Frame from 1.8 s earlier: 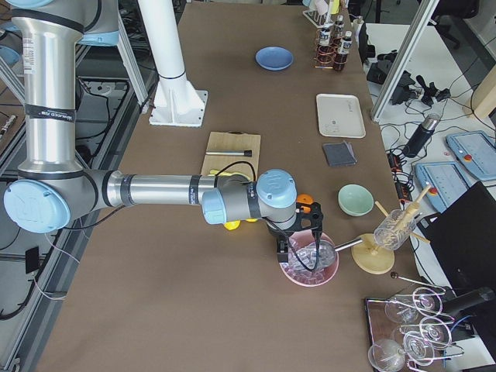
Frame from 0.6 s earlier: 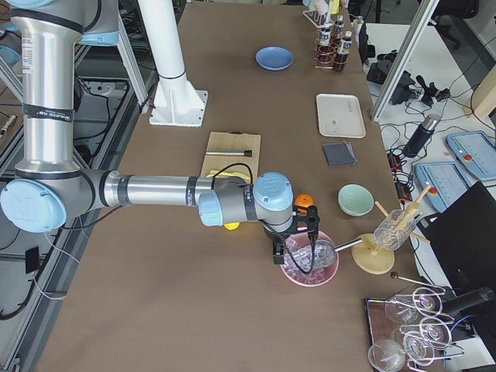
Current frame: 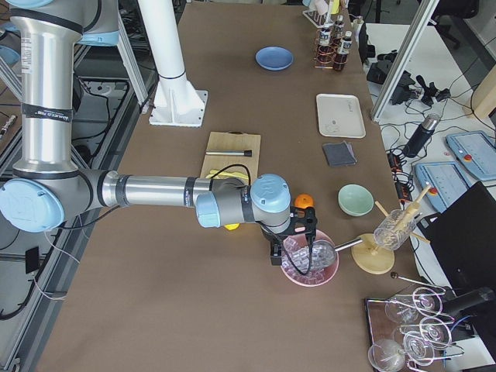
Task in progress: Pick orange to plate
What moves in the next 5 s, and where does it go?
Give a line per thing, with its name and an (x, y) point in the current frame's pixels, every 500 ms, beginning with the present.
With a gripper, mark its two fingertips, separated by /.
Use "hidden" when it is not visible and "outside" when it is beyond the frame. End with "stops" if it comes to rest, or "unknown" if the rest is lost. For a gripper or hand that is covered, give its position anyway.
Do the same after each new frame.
robot's left gripper: outside outside outside outside outside/(281, 1) (281, 8)/(280, 13) (276, 26)/(276, 30) (275, 43)/(276, 47) (274, 51)/(274, 55) (272, 52)/(273, 55) (271, 54)/(271, 54)
robot's right gripper: (279, 230)/(279, 258) (279, 229)/(279, 257) (279, 228)/(279, 256) (280, 227)/(279, 255) (280, 227)/(280, 255) (281, 225)/(281, 253) (286, 219)/(285, 246) (293, 208)/(292, 234) (297, 202)/(295, 227) stops

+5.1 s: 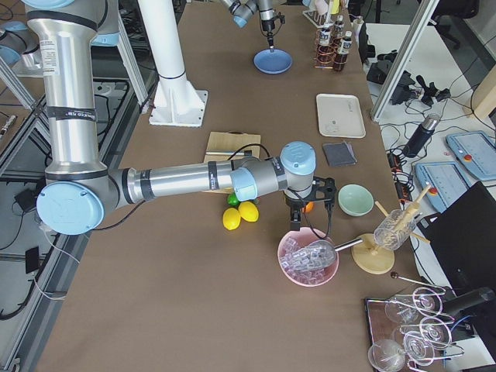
blue plate: (273, 61) (277, 63) (278, 73) (280, 83) (275, 92) (269, 101) (263, 110) (261, 114) stops
orange: (304, 204) (304, 204) (304, 204) (304, 204) (304, 204) (304, 204) (304, 204) (304, 204) (304, 187) (304, 160) (289, 142)
robot's left gripper: (271, 54)/(271, 54) (277, 50)/(277, 50) (280, 53)/(281, 53) (273, 73)/(274, 73) (262, 89)/(262, 89) (260, 96)/(261, 96) (257, 99)/(257, 99) (255, 98)/(256, 101) (257, 92)/(260, 98) (275, 75)/(275, 82) (296, 46)/(295, 54)
robot's right gripper: (297, 202)/(296, 227) (306, 194)/(305, 218) (307, 180)/(306, 201) (307, 180)/(308, 200) (309, 188)/(310, 207) (306, 191)/(308, 209) (304, 191)/(306, 209) (303, 194)/(305, 211) (305, 190)/(307, 204) (304, 152)/(305, 166) (286, 114)/(285, 126)

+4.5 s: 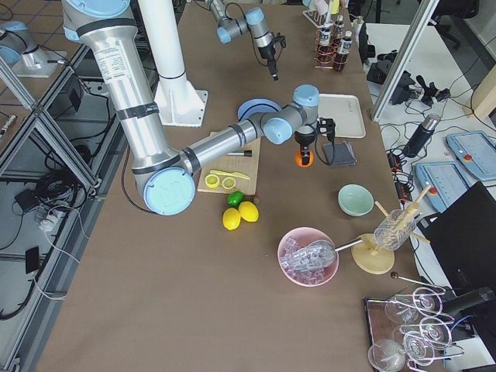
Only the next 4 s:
orange: (304, 158) (288, 140) (272, 123) (263, 113) stops
robot's left gripper: (277, 73)/(277, 80) (297, 45)/(296, 52) (303, 34)/(301, 43) (302, 31)/(301, 40) (302, 29)/(301, 38) (298, 20)/(296, 28) (290, 4)/(287, 12) outside outside
robot's right gripper: (303, 149)/(304, 162) (285, 113)/(284, 125) (268, 107)/(268, 118) (261, 109)/(260, 119) (262, 105)/(260, 118) (269, 95)/(267, 109) (286, 116)/(286, 131) (294, 185)/(298, 207) (282, 219)/(284, 245)

